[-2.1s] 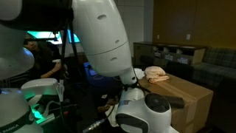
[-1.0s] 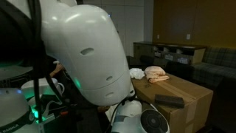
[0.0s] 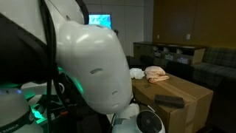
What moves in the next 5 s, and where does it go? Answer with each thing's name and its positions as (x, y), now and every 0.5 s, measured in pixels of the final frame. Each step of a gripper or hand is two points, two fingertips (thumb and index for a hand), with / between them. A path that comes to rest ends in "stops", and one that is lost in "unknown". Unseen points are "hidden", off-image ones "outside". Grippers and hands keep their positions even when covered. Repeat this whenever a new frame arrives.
red plush vegetable with green leaves: hidden hidden hidden hidden hidden (161, 130) (156, 110) (152, 90) (152, 80) (158, 83) (164, 86)
hand on the left: outside outside outside (44, 63)/(47, 65) (50, 52)/(53, 53) (57, 41)/(60, 42) (65, 40)/(68, 41) (73, 39)/(76, 40) (78, 38)/(81, 39) stops
gripper: outside outside outside outside outside outside/(153, 131) (153, 99)/(151, 96) (152, 78)/(150, 77) (154, 76)/(153, 75) (164, 84)/(163, 82) (171, 86)/(168, 83)

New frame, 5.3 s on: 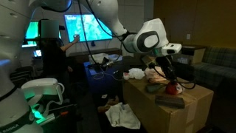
hand on the left: (77, 36)/(79, 37) (74, 34)/(77, 36) (74, 36)/(77, 37) (74, 38)/(77, 39) (74, 41)/(77, 42) (76, 42)/(79, 43) (77, 44)/(80, 45) (77, 45)/(80, 46) (76, 45)/(79, 47) (72, 41)/(75, 43) (67, 36)/(70, 38)
gripper: (174, 84)/(169, 79) (177, 75)/(169, 69) (161, 70)/(154, 65) (144, 71)/(138, 67) (133, 72)/(127, 68) (131, 73)/(126, 68) (130, 74)/(125, 69) (130, 77)/(124, 72) (130, 78)/(126, 75) (128, 77)/(127, 77) (124, 75)/(124, 75)

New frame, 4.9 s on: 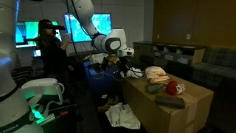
white plush toy: (132, 73) (128, 73) (125, 88) (126, 105) (131, 121) (134, 129) (136, 131) (137, 132) (138, 131) stops
hand on the left: (68, 36)/(71, 37) (63, 37)/(66, 38) (64, 46)/(67, 47) (67, 53)/(70, 55) (67, 56)/(70, 58) (67, 57)/(70, 59) (67, 57)/(70, 59) (66, 56)/(69, 58) (65, 52)/(68, 54) (65, 50)/(68, 52) (66, 53)/(69, 54)
gripper: (125, 76)/(125, 76) (120, 76)/(120, 76) (116, 88)/(116, 88) (115, 106)/(115, 106) (121, 124)/(120, 123) (124, 132)/(124, 131) outside/(126, 131) outside/(128, 129) outside/(130, 125) (132, 128)/(127, 117) (120, 117)/(117, 107)

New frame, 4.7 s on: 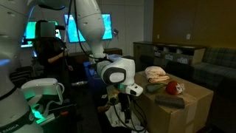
white plush toy: (139, 131) (139, 131) (139, 131) (139, 131) (139, 131) (139, 131) (139, 131) (139, 131) (139, 131) (137, 132) (133, 132)
off-white towel: (122, 116) (122, 116) (122, 116) (122, 116) (122, 116) (123, 116) (123, 117) (124, 119) (124, 119) (123, 116) (121, 109)
hand on the left: (65, 51)/(68, 52) (67, 54)/(70, 56) (68, 57)/(71, 58) (69, 58)/(72, 59) (69, 59)/(71, 61) (69, 61)/(71, 62) (68, 62)/(71, 63) (68, 60)/(71, 61) (66, 54)/(69, 56) (65, 48)/(68, 50) (64, 42)/(67, 43)
gripper: (127, 122)/(123, 112) (116, 113)/(114, 103) (113, 109)/(112, 100) (115, 114)/(114, 104) (116, 117)/(115, 107) (117, 121)/(116, 111) (118, 122)/(118, 113) (119, 123)/(119, 120) (119, 123)/(119, 122) (120, 116)/(120, 115) (118, 106)/(118, 105)

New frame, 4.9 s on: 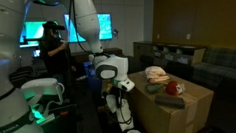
off-white towel: (121, 110) (121, 97) (123, 80) (124, 70) (126, 68) (128, 69) (131, 70) (133, 72) (135, 73) stops
hand on the left: (64, 43)/(67, 44) (66, 37)/(68, 38) (69, 33)/(72, 35) (73, 34)/(76, 35) (76, 36)/(78, 37) (77, 38)/(80, 39) (78, 40)/(81, 42) (79, 42)/(82, 44) (79, 43)/(82, 44) (78, 41)/(81, 42) (79, 39)/(82, 41)
gripper: (118, 107)/(118, 107) (119, 93)/(119, 92) (121, 75)/(120, 75) (124, 63)/(123, 62) (124, 63)/(124, 63) (127, 63)/(126, 63) (130, 65)/(130, 65) (134, 71)/(133, 71) (137, 74)/(137, 74) (140, 75)/(139, 74) (142, 73)/(137, 69)

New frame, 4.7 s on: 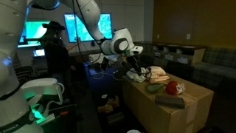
peach cloth: (156, 75) (156, 75) (156, 75) (156, 75) (156, 75) (156, 75) (158, 75) (160, 75) (161, 74) (163, 64) (165, 47)
hand on the left: (77, 40)/(80, 41) (80, 39)/(82, 41) (82, 39)/(84, 41) (84, 39)/(86, 41) (85, 43)/(88, 44) (86, 45)/(89, 46) (86, 44)/(89, 46) (84, 41)/(87, 42) (82, 36)/(84, 37) (77, 27)/(80, 29) (71, 19)/(73, 20)
gripper: (140, 75)/(138, 73) (143, 70)/(137, 66) (145, 60)/(139, 57) (147, 61)/(141, 58) (156, 67)/(150, 64) (159, 74)/(153, 70) (161, 77)/(157, 74) (162, 75)/(160, 74) (164, 69)/(163, 69) (167, 53)/(166, 53) (169, 36)/(168, 36)

